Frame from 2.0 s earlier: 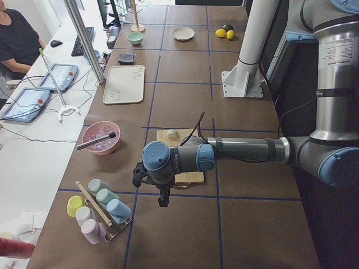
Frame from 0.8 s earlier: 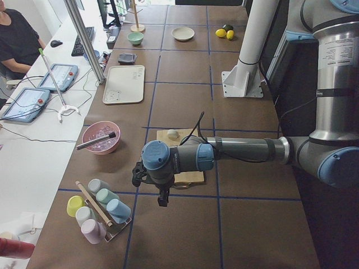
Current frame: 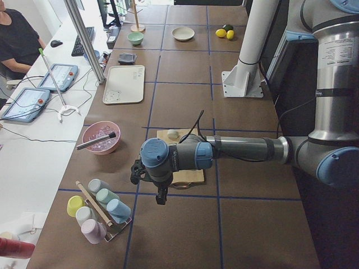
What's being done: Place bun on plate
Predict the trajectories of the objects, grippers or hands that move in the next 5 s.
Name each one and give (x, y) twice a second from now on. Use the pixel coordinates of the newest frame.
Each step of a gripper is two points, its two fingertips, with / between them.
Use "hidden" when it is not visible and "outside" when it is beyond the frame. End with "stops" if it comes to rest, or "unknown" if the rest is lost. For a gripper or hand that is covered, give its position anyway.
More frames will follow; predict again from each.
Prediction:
cream round plate: (183, 34) (183, 34) (183, 34) (183, 34) (183, 34) (183, 34) (181, 35) (174, 39) (169, 46) (173, 62) (177, 78)
robot's left gripper: (165, 200)/(168, 179) (164, 199)/(168, 178) (164, 198)/(168, 177) (163, 197)/(167, 177) (163, 196)/(167, 175) (162, 195)/(167, 174) (162, 194)/(167, 173) (163, 192)/(167, 172) (163, 191)/(168, 171) (165, 193)/(170, 173) (165, 193)/(170, 173)
robot's right gripper: (175, 4)/(175, 0) (174, 17)/(175, 13) (178, 26)/(179, 22) (182, 30)/(182, 25) (183, 30)/(183, 27) (183, 29)/(183, 29) (182, 25)/(182, 25) (174, 25)/(175, 25) (173, 43)/(173, 43) (179, 64)/(179, 64) (181, 71)/(181, 71)

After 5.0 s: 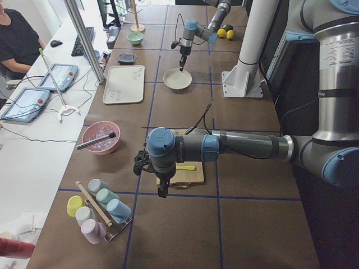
robot's left gripper: (165, 193)/(170, 173) (165, 192)/(169, 172) (163, 172)/(167, 153) (170, 142)/(171, 127) (173, 137)/(174, 124) (171, 138)/(172, 126) (172, 141)/(173, 129) (174, 141)/(174, 129) (174, 142)/(175, 131) (174, 140)/(175, 132) (175, 139)/(175, 134)
robot's right gripper: (181, 72)/(181, 71) (179, 71)/(180, 70) (175, 62)/(178, 57) (167, 47)/(169, 41) (166, 32)/(166, 25) (167, 26)/(167, 19) (166, 25)/(167, 18) stops

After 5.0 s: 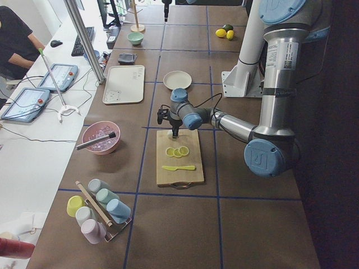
small white bun: (173, 134) (173, 130) (174, 117) (176, 98) (178, 78) (178, 78) (177, 81) (177, 81) hidden hidden hidden
robot's left gripper: (175, 139)/(175, 134) (175, 135)/(175, 132) (174, 117)/(174, 114) (182, 91)/(182, 89) (181, 79)/(180, 76) (178, 82)/(178, 79) (178, 83)/(177, 78) (176, 81)/(175, 73) (169, 91)/(171, 81) (155, 116)/(161, 104) (147, 157)/(155, 140)
robot's right gripper: (166, 23)/(166, 16) (166, 22)/(166, 16) (166, 22)/(166, 16) (166, 21)/(167, 15) (167, 21)/(167, 15) (167, 21)/(167, 14) (167, 20)/(167, 14) (167, 19)/(167, 13) (171, 12)/(171, 6) (177, 8)/(176, 3) (179, 5)/(178, 1)

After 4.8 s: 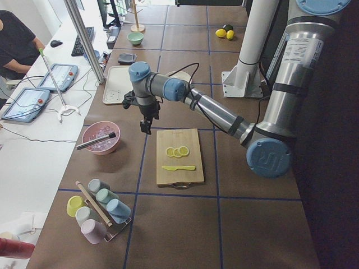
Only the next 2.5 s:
robot's left gripper: (150, 134)/(157, 120) (146, 176)/(154, 158) (153, 198)/(159, 178) (156, 201)/(161, 180) stops

